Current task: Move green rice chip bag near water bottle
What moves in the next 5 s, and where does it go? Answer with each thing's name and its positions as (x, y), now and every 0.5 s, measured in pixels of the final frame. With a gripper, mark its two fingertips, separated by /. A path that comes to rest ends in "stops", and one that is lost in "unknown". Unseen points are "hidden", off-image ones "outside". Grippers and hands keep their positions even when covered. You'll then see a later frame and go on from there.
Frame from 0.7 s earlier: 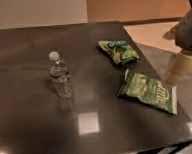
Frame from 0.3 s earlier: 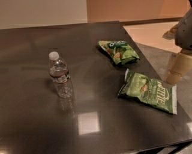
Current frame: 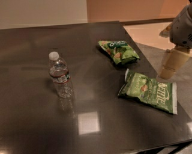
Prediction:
green rice chip bag: (119, 52) (119, 52) (119, 52) (119, 52) (119, 52) (119, 52) (119, 52) (118, 50) (113, 51) (105, 54) (97, 59)
robot gripper: (160, 80)/(160, 35) (152, 74)/(155, 34) (144, 69)/(150, 34) (137, 64)/(145, 35) (132, 64)/(141, 38) (129, 65)/(137, 42) (127, 64)/(134, 45) (125, 60)/(130, 49) (120, 58)/(123, 51) (112, 59)/(115, 53) (105, 65)/(108, 59)

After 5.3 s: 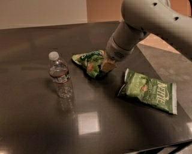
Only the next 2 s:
green rice chip bag: (93, 63) (91, 69) (89, 73) (88, 74) (87, 76)
robot gripper: (101, 69)/(104, 62) (99, 75)/(102, 68) (98, 80)/(100, 72) (96, 84)/(100, 72) (96, 89)/(101, 67)

